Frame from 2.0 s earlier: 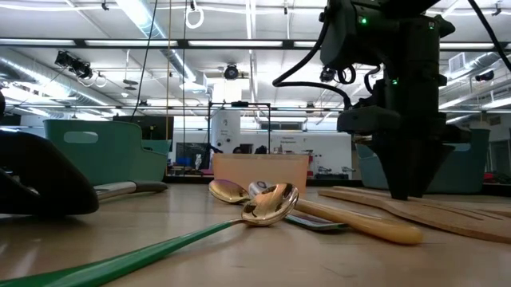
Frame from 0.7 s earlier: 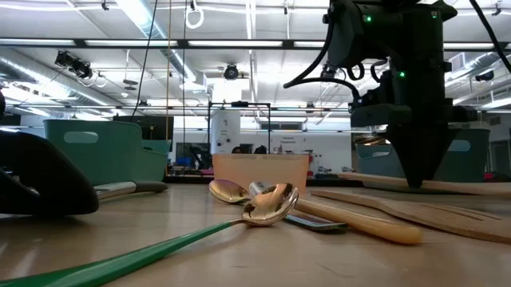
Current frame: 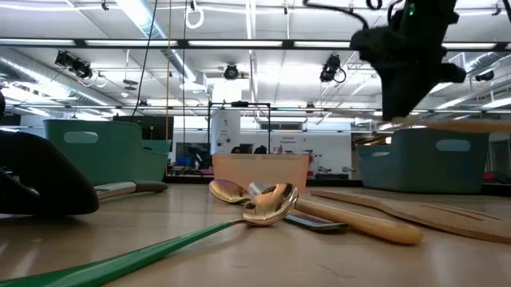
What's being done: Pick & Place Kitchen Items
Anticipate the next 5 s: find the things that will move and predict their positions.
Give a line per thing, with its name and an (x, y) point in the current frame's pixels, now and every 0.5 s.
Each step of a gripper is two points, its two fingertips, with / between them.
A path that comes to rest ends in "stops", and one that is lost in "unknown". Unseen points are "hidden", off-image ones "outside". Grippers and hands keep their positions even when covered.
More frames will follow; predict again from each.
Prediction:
wooden slotted spatula: (434, 125) (427, 94) (422, 92) (416, 90) (410, 88) (413, 97) (415, 106) (412, 126) (409, 145) (407, 161) (407, 161)
robot's right gripper: (388, 121)/(395, 123) (380, 84)/(387, 87) (376, 88)/(383, 91) (377, 76)/(383, 78) (388, 73)/(395, 73) (399, 73)/(405, 72) (398, 90)/(405, 89) (400, 121)/(406, 120) (402, 134)/(412, 133) (395, 132)/(404, 133) (359, 99)/(362, 102)

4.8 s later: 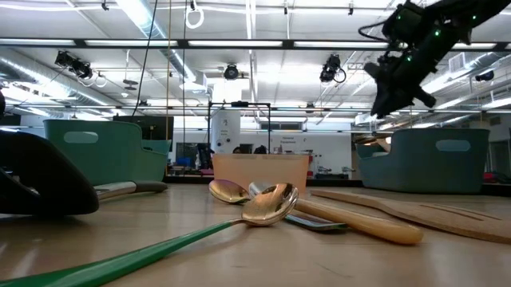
robot's right gripper: (371, 116)/(377, 119) (347, 67)/(349, 70) outside outside outside (346, 15)/(348, 17) (329, 60)/(331, 62) (338, 108)/(340, 108) (342, 166)/(351, 166) (331, 167)/(355, 168) (342, 186)/(368, 184)

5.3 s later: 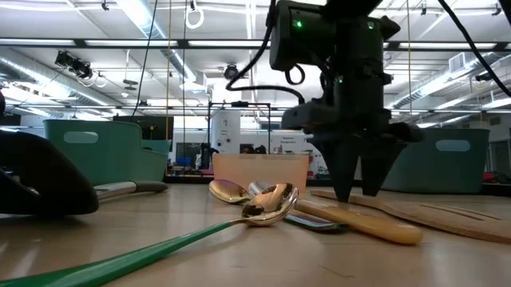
wooden slotted spoon: (429, 213) (429, 213) (426, 211) (423, 210) (416, 185) (404, 133) (397, 95) (394, 66) (390, 37) (384, 37) (375, 56)
robot's right gripper: (343, 201)/(370, 201) (346, 209)/(375, 209) (354, 212)/(379, 212) (366, 213)/(378, 213) (351, 176)/(362, 176) (330, 138)/(340, 140) (324, 77)/(334, 80) (337, 20)/(345, 25) (356, 14)/(364, 17) (353, 22)/(360, 24) (339, 41)/(346, 42)

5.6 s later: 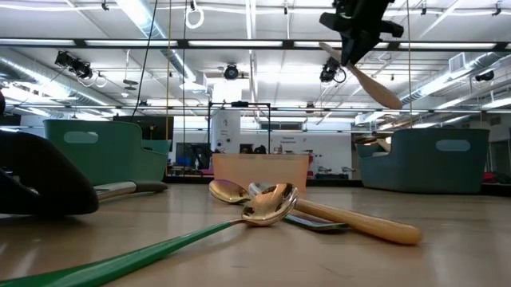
wooden slotted spoon: (364, 79) (388, 84) (394, 91) (398, 108) (397, 126) (395, 145) (394, 163) stops
robot's right gripper: (344, 66)/(350, 66) (370, 69)/(377, 69) (379, 77)/(385, 77) (384, 97)/(391, 96) (384, 98)/(390, 98) (386, 118)/(393, 118) (388, 128)/(401, 127) (359, 102)/(366, 105) (338, 76)/(342, 82) (325, 24)/(328, 35) outside/(329, 4)

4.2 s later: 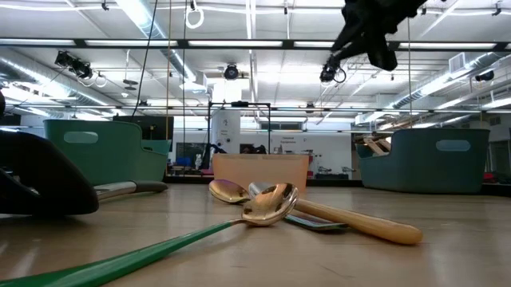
robot's left gripper: outside outside outside outside outside outside outside outside (177, 41)/outside (176, 124)/(188, 97) (197, 143)/(216, 117)
robot's right gripper: (331, 53)/(335, 61) (323, 13)/(326, 27) outside outside outside outside outside/(315, 10) (317, 5)/(319, 20) (321, 12)/(324, 26) (322, 15)/(325, 29) (320, 16)/(323, 30)

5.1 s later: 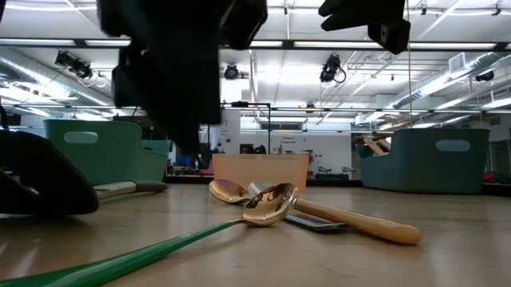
gold spoon with green handle: (161, 246) (161, 246) (161, 246) (161, 246) (161, 246) (161, 246) (161, 246) (163, 232) (163, 229) (167, 227) (174, 224)
robot's left gripper: (195, 151)/(214, 126) (217, 172)/(240, 165) (221, 189)/(250, 183) (216, 208)/(245, 209) (210, 234)/(237, 242) (219, 234)/(249, 241) (209, 260)/(239, 275) (213, 267)/(217, 269) (219, 263)/(219, 264) (227, 236)/(228, 236) (231, 221)/(231, 221)

